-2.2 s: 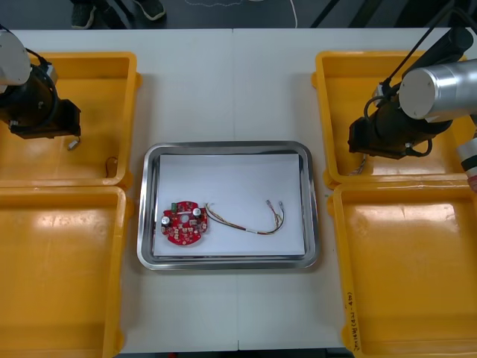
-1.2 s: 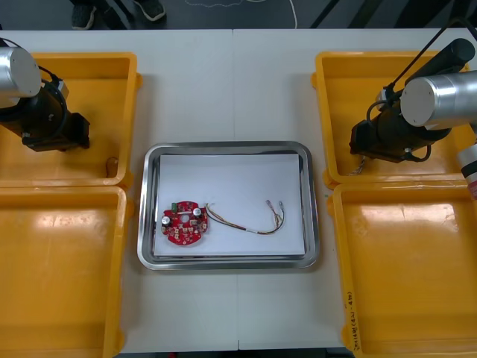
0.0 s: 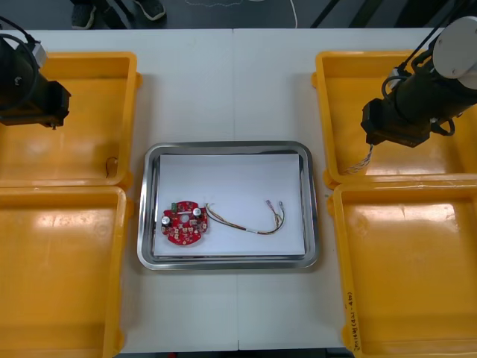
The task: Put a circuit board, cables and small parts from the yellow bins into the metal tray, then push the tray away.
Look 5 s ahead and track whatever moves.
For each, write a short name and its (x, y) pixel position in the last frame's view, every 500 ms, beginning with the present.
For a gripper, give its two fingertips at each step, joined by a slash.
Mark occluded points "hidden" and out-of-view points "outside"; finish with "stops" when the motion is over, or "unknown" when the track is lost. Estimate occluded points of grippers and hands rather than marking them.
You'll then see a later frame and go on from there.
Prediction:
small motor with black wire: (51, 120) (78, 116) (106, 117) (136, 137) (146, 152) (157, 166) (166, 172) (171, 176) stops
twisted black-and-white cable: (369, 142) (371, 142) (368, 144) (351, 150) (345, 153) (340, 156) (341, 156) (341, 156) (341, 156) (340, 156) (335, 157)
robot's left gripper: (64, 123)/(58, 123) (64, 103)/(58, 105) (123, 122)/(117, 124) (147, 139)/(141, 141) (154, 164)/(148, 165) (168, 174)/(162, 175) (181, 177)/(176, 178) (183, 180)/(177, 181) (190, 177)/(168, 182) (187, 168)/(162, 172) (188, 132)/(162, 136)
robot's right gripper: (366, 142)/(366, 143) (369, 142)/(370, 142) (362, 140)/(363, 140) (338, 148)/(338, 148) (328, 154)/(329, 154) (332, 152)/(332, 152) (333, 151)/(333, 151) (333, 151)/(334, 151) (333, 151)/(334, 151) (333, 151)/(333, 151) (327, 151)/(327, 151)

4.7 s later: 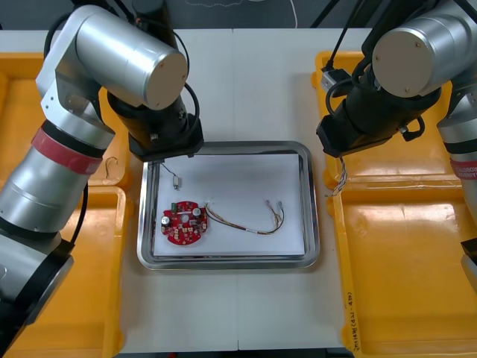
small motor with yellow-black wire: (109, 172) (109, 172) (109, 172) (109, 172) (109, 172) (109, 172) (109, 172) (109, 172) (108, 172) (102, 171) (92, 163)
twisted black-and-white cable: (340, 156) (329, 157) (309, 156) (285, 156) (272, 166) (262, 175) (258, 180) hidden hidden hidden (253, 184)
robot's left gripper: (193, 156)/(168, 160) (178, 118)/(152, 122) (144, 100)/(117, 105) (102, 114)/(75, 114) (102, 126)/(79, 122) (107, 142)/(86, 138) (115, 151)/(96, 146) (114, 163)/(95, 159) (115, 167)/(96, 163) (105, 163)/(85, 158) (95, 157)/(94, 157)
robot's right gripper: (331, 152)/(332, 152) (325, 151)/(325, 150) (302, 152)/(302, 151) (279, 154)/(279, 154) (262, 164)/(262, 163) (256, 177)/(256, 176) (250, 182)/(249, 182) (249, 188)/(248, 187) (250, 196)/(248, 176) (258, 193)/(256, 172) (276, 179)/(279, 156)

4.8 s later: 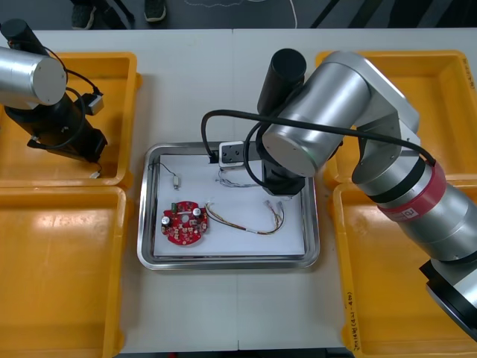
small motor with yellow-black wire: (96, 169) (87, 154) (77, 139) (73, 133) (72, 133) (72, 133) (73, 141) stops
robot's left gripper: (99, 159)/(91, 157) (94, 155)/(94, 155) (80, 122)/(80, 121) (66, 116)/(61, 115) (74, 119)/(50, 115) (74, 111)/(51, 114) (94, 127)/(72, 131) (95, 139)/(73, 141) (93, 139)/(71, 141) (82, 137)/(60, 141) (83, 146)/(62, 151)
robot's right gripper: (270, 183)/(270, 160) (282, 175)/(289, 150) (327, 190)/(343, 171) (366, 197)/(385, 182) (376, 211)/(399, 205) (391, 223)/(415, 219) (394, 226)/(420, 225) stops

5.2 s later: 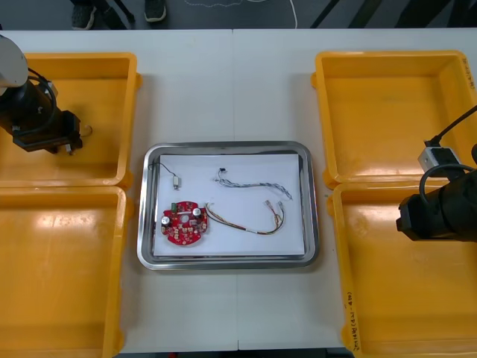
small motor with yellow-black wire: (74, 142) (72, 142) (67, 124) (62, 105) (64, 90) (95, 87) (150, 117) (186, 145) (197, 161) (200, 169) (198, 177)
robot's left gripper: (84, 145)/(62, 149) (75, 146)/(70, 147) (76, 123)/(71, 124) (63, 106)/(58, 107) (64, 88)/(58, 88) (99, 92)/(92, 94) (152, 125)/(146, 126) (185, 154)/(179, 155) (200, 160)/(194, 161) (202, 171)/(196, 172) (197, 180)/(192, 181)

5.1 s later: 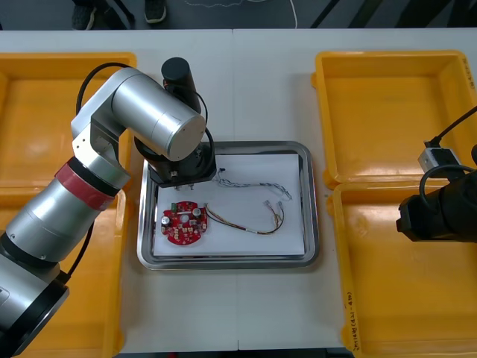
robot's left gripper: (199, 180)/(191, 181) (206, 175)/(182, 178) (200, 156)/(174, 158) (166, 114)/(139, 121) (97, 110)/(68, 113) (49, 140)/(21, 143) (32, 180)/(4, 182) (14, 209)/outside outside (1, 234)/outside (1, 234)/outside
robot's right gripper: (395, 228)/(421, 228) (395, 228)/(421, 228) (395, 228)/(421, 228) (395, 228)/(420, 228) (395, 228)/(420, 228) (394, 229)/(419, 229) (385, 234)/(409, 232) (359, 223)/(378, 210) (331, 226)/(343, 205) (293, 238)/(302, 214) (269, 239)/(272, 215)

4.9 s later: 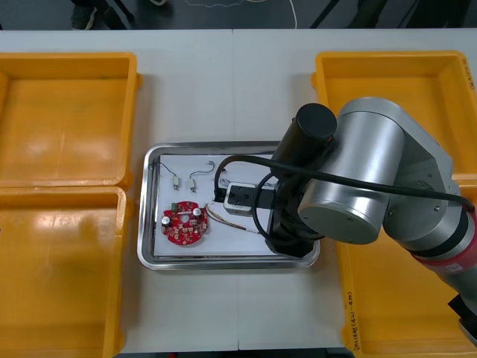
small motor with black wire: (171, 177) (171, 177) (171, 177) (171, 177) (171, 177) (169, 177) (162, 176) (165, 161) (169, 136) (174, 116) (180, 95)
small motor with yellow-black wire: (197, 178) (197, 178) (197, 178) (197, 178) (197, 178) (194, 178) (188, 176) (192, 162) (195, 139) (200, 119) (203, 99)
twisted black-and-white cable: (253, 184) (253, 184) (253, 184) (253, 184) (253, 184) (250, 182) (245, 176) (247, 162) (250, 143) (252, 123) hidden
metal tray lined with white paper: (228, 205) (228, 205) (228, 205) (228, 205) (228, 205) (227, 203) (224, 197) (226, 183) (227, 158) (229, 137) (232, 116)
red circuit board: (184, 223) (184, 223) (184, 223) (184, 223) (184, 223) (183, 223) (181, 221) (183, 204) (183, 178) (187, 154) (192, 133)
multicoloured wire harness: (247, 222) hidden (247, 222) (247, 222) (247, 222) (246, 220) (243, 214) (244, 203) hidden hidden (248, 134)
robot's right gripper: (273, 240)/(277, 215) (248, 248)/(248, 223) (232, 265)/(231, 240) (228, 278)/(225, 254) (230, 278)/(227, 254) (227, 268)/(225, 260) (228, 263)/(227, 255) (229, 243)/(228, 236) (228, 216)/(227, 210) (229, 190)/(229, 184) (232, 167)/(232, 162)

